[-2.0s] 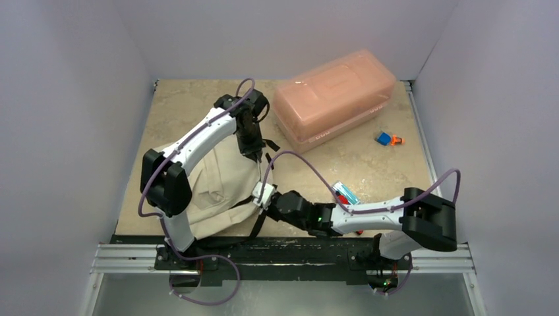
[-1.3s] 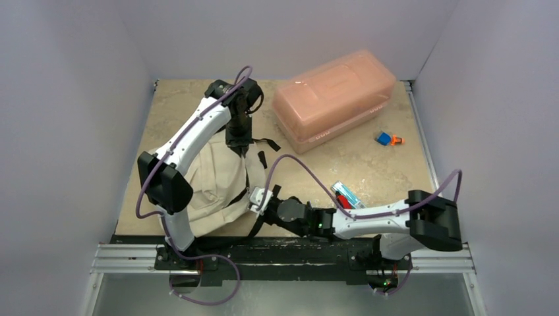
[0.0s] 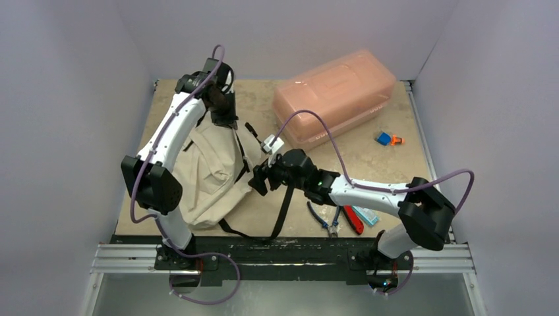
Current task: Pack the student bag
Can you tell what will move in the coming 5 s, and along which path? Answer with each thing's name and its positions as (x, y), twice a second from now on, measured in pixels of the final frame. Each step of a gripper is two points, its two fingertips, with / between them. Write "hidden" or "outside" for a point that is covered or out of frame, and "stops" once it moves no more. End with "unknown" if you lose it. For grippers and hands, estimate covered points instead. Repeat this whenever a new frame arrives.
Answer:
robot's left gripper: (237, 127)/(237, 127) (237, 139)/(255, 137) (231, 189)/(245, 186) (234, 191)/(247, 187) (235, 193)/(248, 189) (242, 197)/(256, 195) (240, 203)/(250, 200) (244, 181)/(260, 178) (254, 156)/(270, 151) (260, 147)/(260, 147) (253, 151)/(253, 151)
robot's right gripper: (248, 183)/(261, 171) (244, 160)/(260, 151) (256, 186)/(273, 177) (258, 193)/(272, 188) (265, 187)/(267, 186) (269, 185)/(269, 185) (281, 172)/(281, 172) (274, 172)/(274, 172) (270, 172)/(270, 172) (259, 190)/(259, 190) (242, 211)/(242, 211)

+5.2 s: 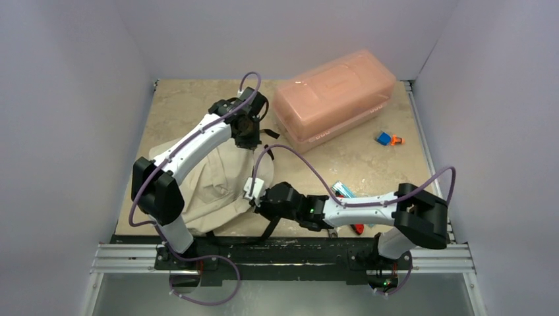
beige backpack with black straps: (211, 180) (212, 169) (216, 174) (218, 176) (222, 178) stops
robot's left gripper: (253, 147)/(253, 147) (242, 115)/(242, 115) (250, 125)/(250, 125) (257, 135)/(258, 135) (244, 172)/(259, 173) (259, 182)/(271, 185) (263, 184)/(273, 187) (267, 190)/(272, 192) (262, 197)/(267, 199) (259, 196)/(259, 196) (261, 198)/(261, 198)
robot's right gripper: (250, 208)/(250, 208) (251, 231)/(251, 231) (250, 175)/(267, 165) (250, 154)/(259, 151) (272, 172)/(276, 170) (270, 175)/(270, 175) (275, 170)/(275, 170) (275, 172)/(275, 172) (275, 172)/(275, 172) (274, 171)/(274, 171) (269, 171)/(276, 169)

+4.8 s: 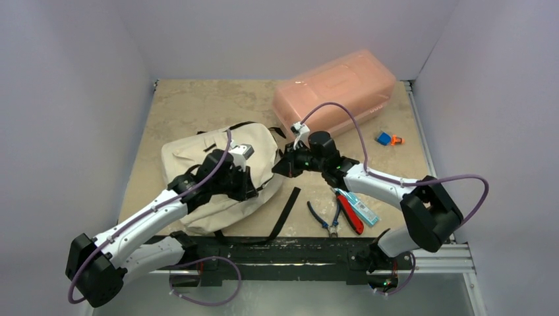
robot's left gripper: (258, 194)/(258, 194) (262, 200)/(264, 201) (261, 201)/(262, 201) (253, 199)/(253, 199) (235, 217)/(235, 217) (205, 179)/(225, 172) (207, 162)/(219, 154) (195, 159)/(204, 150) (189, 158)/(199, 149) (204, 153)/(212, 148) (220, 150)/(228, 146)
robot's right gripper: (273, 169)/(273, 169) (268, 178)/(271, 178) (269, 179)/(269, 179) (267, 178)/(267, 178) (272, 178)/(272, 178) (264, 199)/(265, 198) (244, 161)/(256, 154) (221, 156)/(235, 154) (216, 157)/(230, 153) (229, 154)/(229, 154) (235, 152)/(235, 152)

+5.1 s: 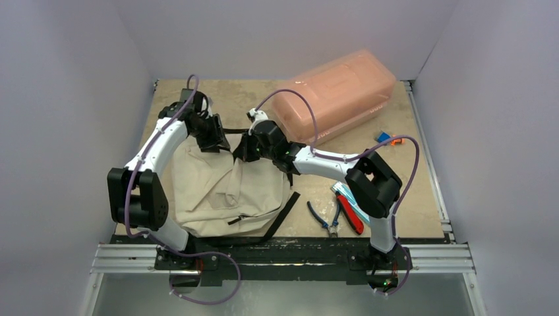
robot's left gripper: (221, 150)/(229, 147) (218, 150)/(224, 146) (219, 152)/(225, 145) (222, 150)/(222, 150) (224, 156)/(224, 156) (227, 173)/(227, 173) (224, 178)/(226, 176) (230, 161)/(238, 158) (230, 162)/(236, 161) (218, 164)/(232, 161) (216, 163)/(228, 160)

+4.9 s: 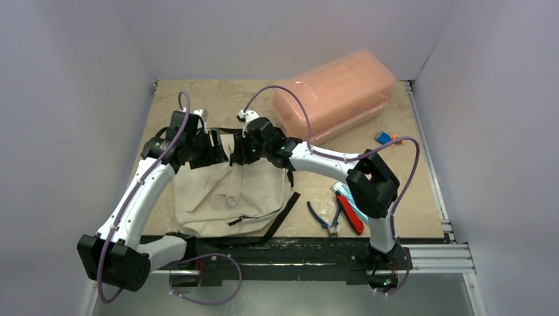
robot's left gripper: (212, 163)/(226, 159) (228, 157)/(231, 156) (228, 160)/(234, 159) (233, 160)/(233, 160) (232, 167)/(232, 167) (232, 169)/(232, 169) (233, 180)/(233, 180) (234, 211)/(234, 211) (233, 209)/(233, 209) (216, 199)/(231, 196) (222, 172)/(242, 171)
robot's right gripper: (232, 158)/(237, 156) (234, 159)/(234, 159) (235, 159)/(235, 159) (236, 157)/(236, 157) (233, 156)/(240, 154) (225, 147)/(233, 144) (229, 150)/(230, 149) (229, 149)/(229, 149) (235, 145)/(242, 141) (249, 164)/(265, 155) (305, 183)/(327, 183)

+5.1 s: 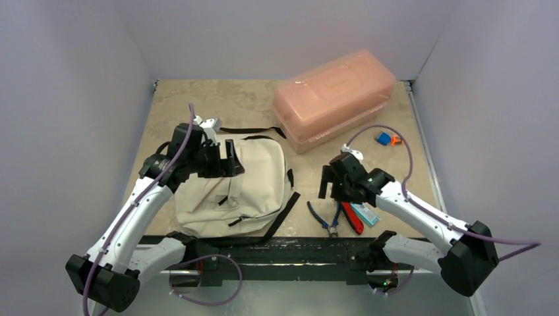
small orange item: (397, 141) hidden (397, 141) (397, 141) (397, 140) (397, 140) (379, 130) (355, 118) (316, 127) (282, 143) (271, 148)
robot's left gripper: (223, 171)/(243, 169) (230, 170)/(248, 170) (227, 169)/(246, 169) (226, 168)/(245, 169) (223, 167)/(243, 167) (222, 166)/(241, 166) (217, 164)/(236, 162) (221, 162)/(227, 159) (252, 168)/(255, 167) (228, 164)/(241, 163) (239, 177)/(245, 178)
robot's right gripper: (320, 194)/(343, 199) (377, 153)/(392, 173) (384, 125)/(400, 140) (382, 128)/(396, 145) (391, 129)/(401, 146) (395, 132)/(402, 145) (398, 137)/(401, 141) (358, 116)/(363, 118) (304, 137)/(309, 137) (273, 153)/(278, 152) (270, 155)/(274, 154)

